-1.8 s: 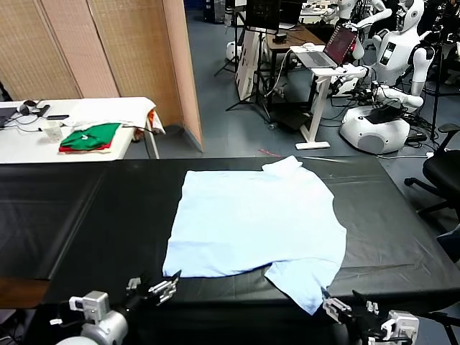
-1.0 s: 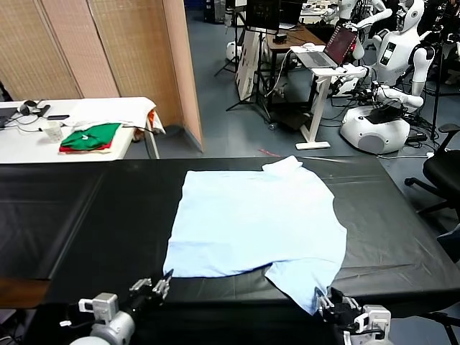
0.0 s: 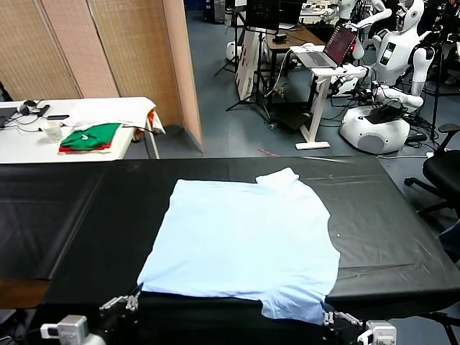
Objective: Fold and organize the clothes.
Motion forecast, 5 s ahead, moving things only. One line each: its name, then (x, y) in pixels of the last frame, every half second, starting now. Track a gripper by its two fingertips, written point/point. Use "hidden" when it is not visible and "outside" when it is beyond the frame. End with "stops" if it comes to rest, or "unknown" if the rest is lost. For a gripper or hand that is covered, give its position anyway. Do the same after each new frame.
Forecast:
light blue T-shirt: (247, 243) (247, 229) (250, 221) (250, 218) (250, 218) (250, 218) (246, 221) (235, 231) (229, 237) stops
robot's left gripper: (144, 283)/(147, 283) (156, 247)/(158, 247) (166, 225)/(168, 225) (167, 217)/(169, 217) (153, 231)/(179, 232) (155, 245)/(178, 245) (162, 247)/(165, 247) (145, 263)/(148, 263) (127, 283)/(147, 282) (121, 246)/(151, 244) (141, 200)/(165, 199)
robot's right gripper: (317, 283)/(314, 283) (317, 246)/(314, 246) (317, 226)/(314, 226) (311, 226)/(307, 226) (336, 249)/(307, 249) (335, 258)/(315, 257) (325, 256)/(322, 256) (323, 265)/(320, 265) (326, 267)/(304, 272) (324, 220)/(295, 225) (305, 187)/(280, 191)

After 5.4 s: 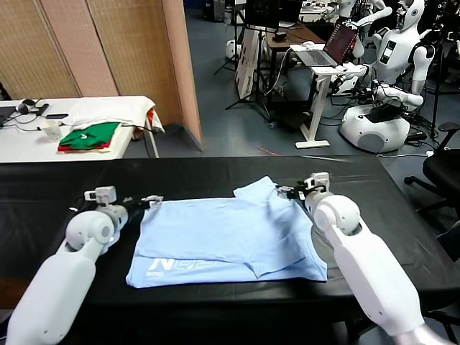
light blue T-shirt: (229, 238) (229, 238) (229, 238) (229, 236) (229, 241) (229, 251) (229, 252) (229, 252) (229, 252) (229, 252) (226, 244)
robot's left gripper: (144, 195)/(167, 193) (145, 203)/(167, 201) (157, 203)/(159, 203) (154, 196)/(156, 196) (145, 206)/(147, 206) (141, 224)/(144, 225) (144, 242)/(146, 243) (134, 224)/(161, 227) (139, 223)/(165, 225) (146, 228)/(158, 228) (144, 221)/(146, 221)
robot's right gripper: (294, 179)/(271, 182) (288, 183)/(265, 185) (274, 186)/(272, 186) (282, 177)/(279, 178) (295, 202)/(292, 203) (298, 229)/(295, 230) (296, 244)/(293, 245) (317, 218)/(289, 223) (312, 213)/(286, 216) (301, 211)/(296, 212) (298, 205)/(296, 205)

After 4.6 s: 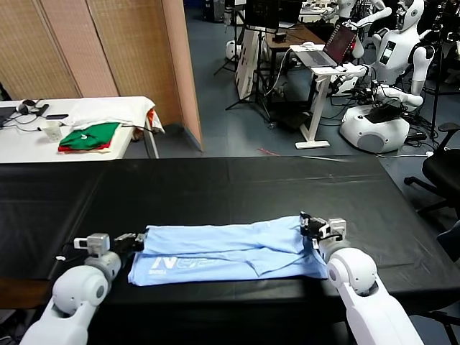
light blue T-shirt: (229, 252) (226, 242) (226, 242) (226, 242) (226, 242) (226, 242) (218, 241) (210, 239) (209, 239) (215, 240) (216, 240)
robot's left gripper: (148, 228)/(153, 228) (144, 220)/(147, 220) (130, 223)/(156, 221) (131, 243)/(156, 237) (133, 250)/(157, 244) (147, 247)/(149, 247) (113, 227)/(116, 228) (123, 220)/(127, 220) (200, 218)/(203, 218) (236, 225)/(239, 226) (245, 229)/(248, 229)
robot's right gripper: (301, 209)/(298, 209) (298, 207)/(294, 207) (328, 214)/(300, 214) (332, 219)/(304, 219) (332, 217)/(304, 216) (332, 214)/(304, 214) (333, 214)/(305, 213) (339, 219)/(310, 217) (353, 228)/(322, 225) (351, 228)/(320, 225) (344, 229)/(314, 228)

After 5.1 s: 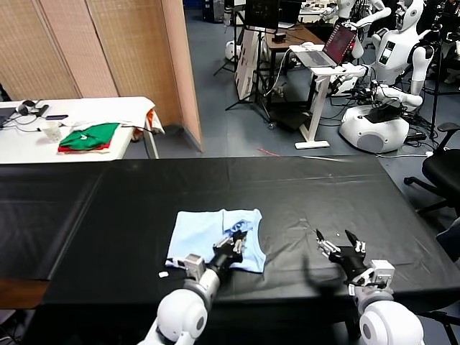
light blue T-shirt: (216, 240) (216, 240) (216, 240) (217, 240) (218, 239) (220, 239) (220, 239) (211, 236) (142, 231) (117, 224) (171, 233)
robot's left gripper: (246, 230)/(252, 231) (237, 215)/(260, 214) (184, 205)/(211, 209) (174, 217)/(201, 220) (170, 221)/(197, 223) (171, 230)/(194, 227) (181, 233)/(192, 230) (178, 225)/(181, 224) (115, 210)/(118, 211) (107, 194)/(111, 195) (218, 220)/(221, 220)
robot's right gripper: (342, 229)/(312, 228) (315, 226)/(287, 232) (264, 224)/(240, 239) (262, 217)/(237, 228) (280, 220)/(254, 220) (295, 210)/(267, 214) (295, 207)/(268, 212) (305, 208)/(276, 211) (313, 213)/(285, 215) (311, 221)/(282, 223) (305, 225)/(278, 227)

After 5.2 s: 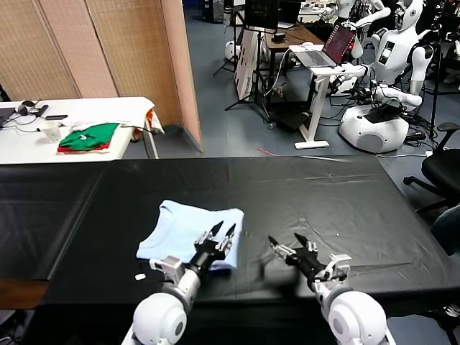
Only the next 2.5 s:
light blue T-shirt: (193, 237) (195, 239) (197, 239) (234, 243) stops
robot's left gripper: (225, 224)/(236, 226) (202, 218)/(228, 225) (183, 223)/(210, 230) (172, 226)/(200, 231) (162, 229)/(190, 233) (149, 246)/(179, 251)
robot's right gripper: (292, 232)/(266, 235) (259, 243)/(234, 246) (242, 244)/(235, 245) (275, 244)/(273, 244) (309, 238)/(282, 241) (333, 244)/(300, 248)

